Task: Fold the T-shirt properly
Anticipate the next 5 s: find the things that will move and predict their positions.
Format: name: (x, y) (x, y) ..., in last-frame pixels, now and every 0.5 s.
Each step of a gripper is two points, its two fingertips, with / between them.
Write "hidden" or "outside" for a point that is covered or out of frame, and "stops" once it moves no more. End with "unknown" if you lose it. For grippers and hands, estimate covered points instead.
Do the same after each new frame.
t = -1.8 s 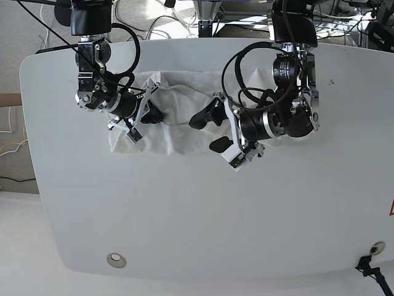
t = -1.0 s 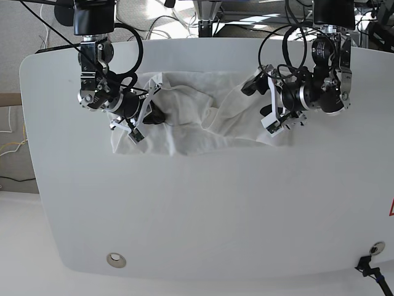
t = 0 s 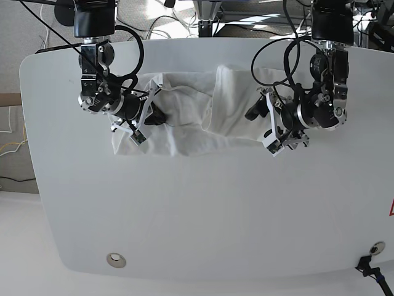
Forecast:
white T-shirt with bear patch: (199, 111) (198, 111) (196, 112) (196, 112) (196, 112) (215, 114) (234, 115) (252, 112) (263, 115) (263, 112) (264, 109)
robot's left gripper: (266, 136)/(250, 119) (265, 113)/(264, 112) (264, 116)/(264, 116) (264, 116)/(264, 116) (264, 116)/(264, 116) (264, 116)/(264, 116) (264, 117)/(264, 117) (271, 119)/(271, 119) (320, 147)/(320, 147) (359, 167)/(359, 166) (286, 143)/(286, 143)
robot's right gripper: (160, 122)/(160, 122) (158, 123)/(157, 124) (117, 146)/(88, 150) (114, 120)/(92, 114) (139, 125)/(124, 123) (145, 122)/(143, 122) (228, 125)/(226, 127) (263, 120)/(261, 121) (265, 134)/(263, 136) (294, 125)/(276, 148) (235, 146)/(222, 159)

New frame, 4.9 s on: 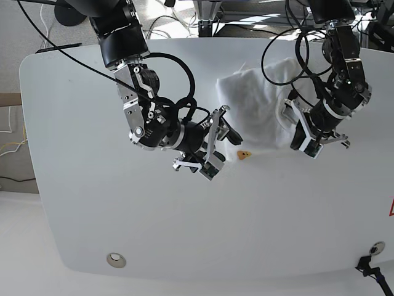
white T-shirt with bear patch: (263, 109) (264, 109) (260, 120) (255, 128) (253, 129) (252, 131) (238, 131) (238, 133) (236, 133) (234, 135) (234, 135)
robot's left gripper: (292, 149)/(292, 149) (283, 110)/(283, 110) (288, 131)/(288, 131) (261, 159)/(261, 159) (275, 158)/(275, 158) (273, 121)/(273, 121) (272, 140)/(272, 140) (279, 149)/(279, 149) (271, 154)/(271, 154) (274, 173)/(274, 173) (279, 169)/(279, 169)
robot's right gripper: (238, 145)/(223, 160) (248, 157)/(247, 158) (236, 136)/(235, 136) (212, 123)/(211, 123) (224, 163)/(224, 164) (228, 147)/(228, 147) (218, 139)/(218, 140) (213, 160)/(212, 161) (213, 152)/(212, 152) (211, 175)/(211, 175) (210, 157)/(209, 157)

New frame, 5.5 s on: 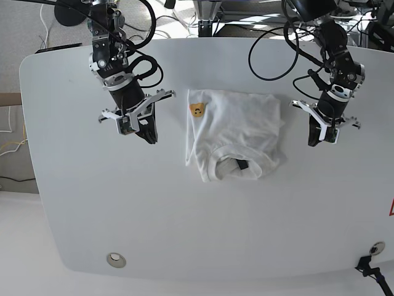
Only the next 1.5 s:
robot's left gripper: (314, 146)/(314, 146) (322, 75)/(322, 75) (325, 18)/(325, 18) outside
robot's right gripper: (154, 138)/(153, 138) (141, 61)/(140, 61) (142, 2)/(141, 2) outside

